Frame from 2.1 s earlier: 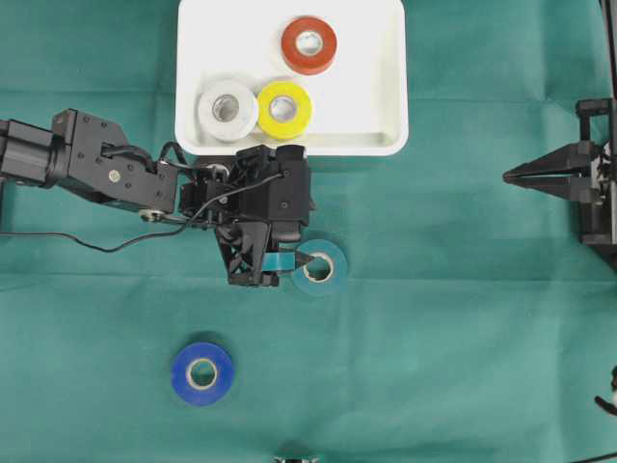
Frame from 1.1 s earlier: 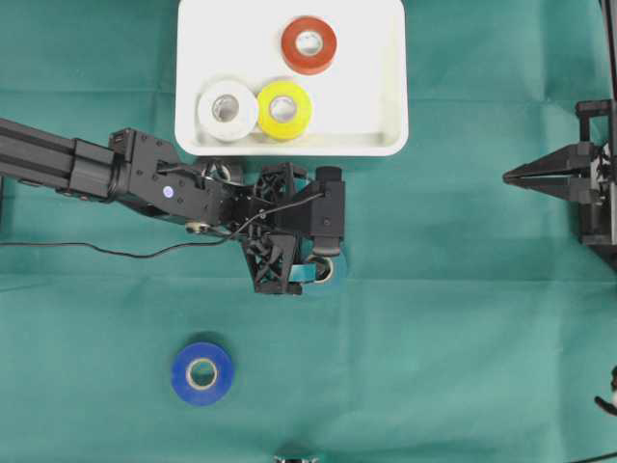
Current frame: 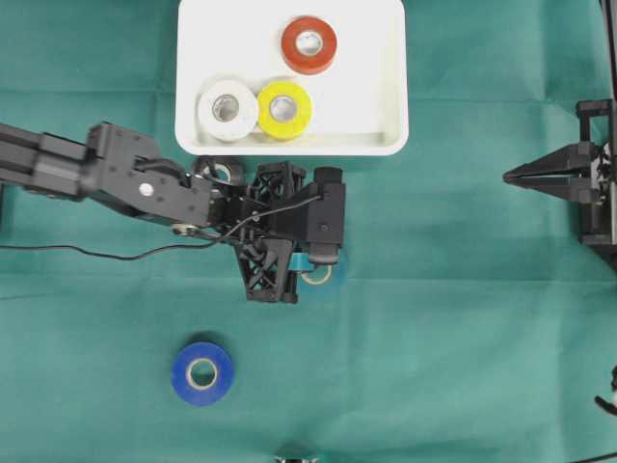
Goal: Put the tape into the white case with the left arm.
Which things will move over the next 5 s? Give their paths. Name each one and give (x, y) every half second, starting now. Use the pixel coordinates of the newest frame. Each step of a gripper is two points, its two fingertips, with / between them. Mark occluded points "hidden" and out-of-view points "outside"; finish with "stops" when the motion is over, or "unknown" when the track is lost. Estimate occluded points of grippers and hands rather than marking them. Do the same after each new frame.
teal tape roll: (316, 270) (306, 211) (295, 143) (280, 83) (253, 52) (241, 42) (240, 46) stops
robot's left gripper: (348, 239)/(347, 256) (348, 217)/(347, 236) (332, 124)/(334, 141) (297, 40)/(304, 56) (260, 9)/(268, 22) (251, 2)/(259, 15) outside/(262, 36) outside/(253, 36) (149, 23)/(180, 72) (95, 46)/(125, 96) (83, 63)/(108, 119)

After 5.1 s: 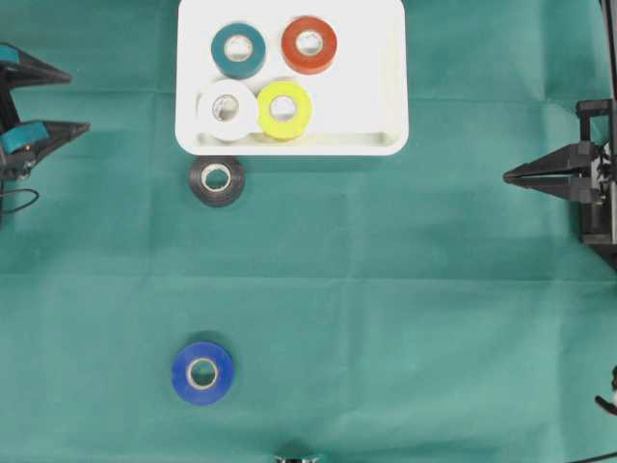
robot's left gripper: (86, 72)/(108, 129) (105, 125)/(107, 189) (99, 177)/(86, 237) (103, 187)/(88, 244) (131, 219)/(109, 275) (178, 254)/(153, 307) (218, 305)/(189, 356) (241, 329)/(211, 379) (251, 332)/(222, 380) (253, 330)/(225, 376) (243, 342)/(233, 358)

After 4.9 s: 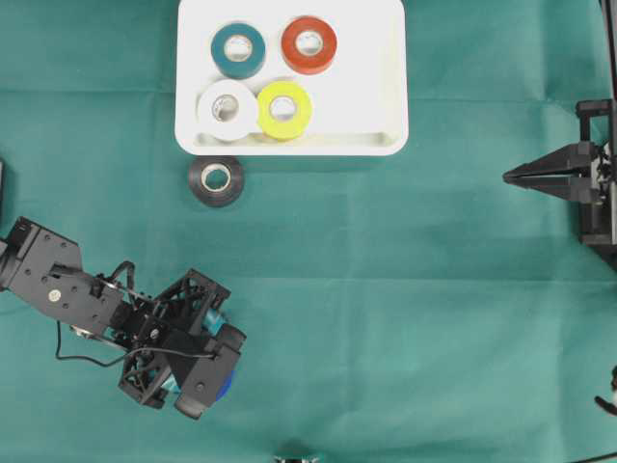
blue tape roll: (202, 373) (207, 375) (220, 374) (247, 373) (274, 370) (306, 311) (335, 212) (342, 145) (346, 106) stops
robot's left gripper: (247, 335)/(228, 365) (243, 342)/(234, 358) (250, 353)/(240, 370) (273, 343)/(264, 360) (324, 344)/(316, 362) (347, 290)/(341, 308) (370, 178)/(369, 196) (382, 87)/(384, 106) (369, 73)/(372, 90) (367, 63)/(373, 94) (357, 56)/(367, 108)

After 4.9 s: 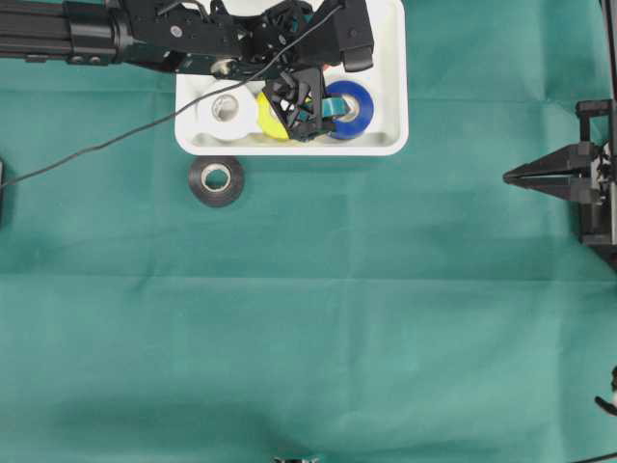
robot's left gripper: (364, 53)/(374, 105) (302, 62)/(312, 115) (246, 69)/(256, 123) (178, 84)/(188, 141) (135, 96)/(143, 154) (97, 114)/(103, 172) (102, 174)/(90, 233) (119, 160)/(112, 218) (187, 168)/(182, 224) (231, 157)/(230, 209) (230, 159)/(229, 211)

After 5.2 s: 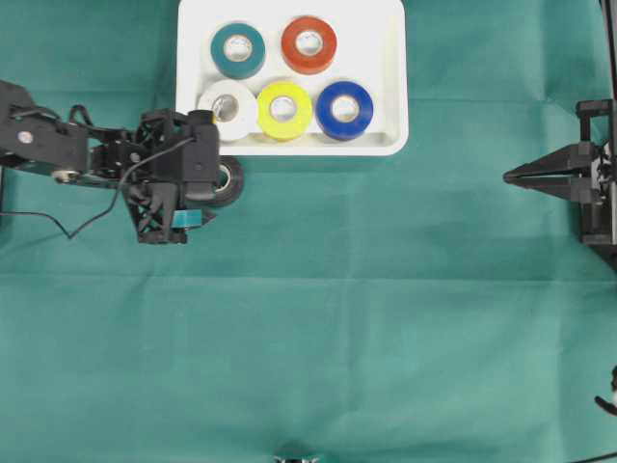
black tape roll: (216, 180) hidden hidden (228, 205) (234, 198) (298, 188) (331, 135) (331, 49) (343, 45) (355, 68) (355, 68)
robot's left gripper: (234, 163)/(233, 214) (247, 176)/(246, 209) (243, 190)/(243, 205) (255, 217)/(254, 233) (260, 207)/(259, 223) (335, 196)/(335, 213) (365, 146)/(367, 162) (362, 37)/(368, 52) (380, 40)/(385, 56) (376, 22)/(392, 75) (329, 26)/(345, 81)

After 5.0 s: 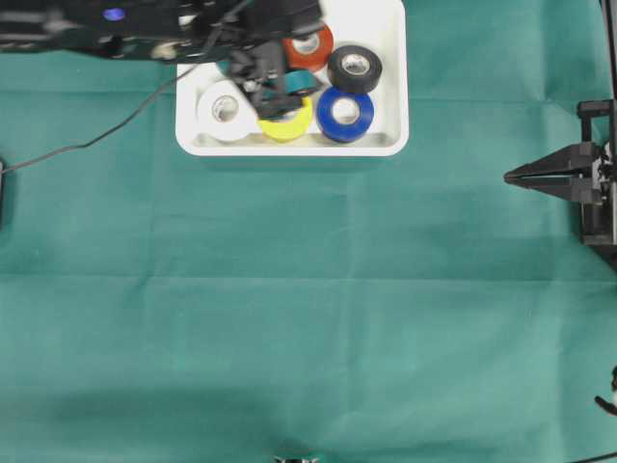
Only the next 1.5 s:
robot's left gripper: (335, 25)/(352, 80) (256, 33)/(273, 91) (194, 49)/(211, 108) (138, 58)/(155, 118)

